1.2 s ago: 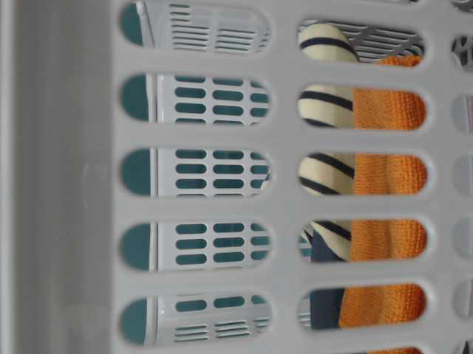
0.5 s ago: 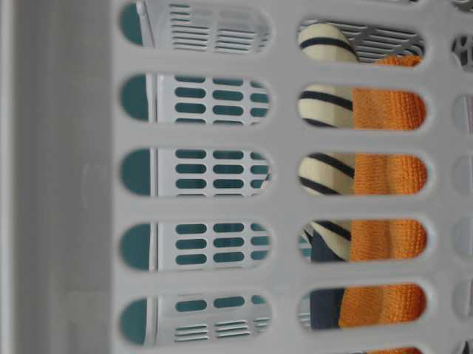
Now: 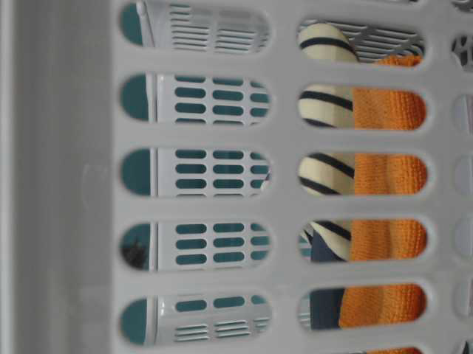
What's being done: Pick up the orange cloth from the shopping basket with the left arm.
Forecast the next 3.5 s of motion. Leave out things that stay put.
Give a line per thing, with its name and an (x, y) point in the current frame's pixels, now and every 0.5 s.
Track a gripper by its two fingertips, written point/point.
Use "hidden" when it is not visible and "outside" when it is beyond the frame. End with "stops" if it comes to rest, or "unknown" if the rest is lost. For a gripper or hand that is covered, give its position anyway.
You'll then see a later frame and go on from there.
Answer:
gripper: (142, 214)/(146, 252) (290, 201)/(284, 230) (424, 202)/(420, 222) outside outside outside outside outside

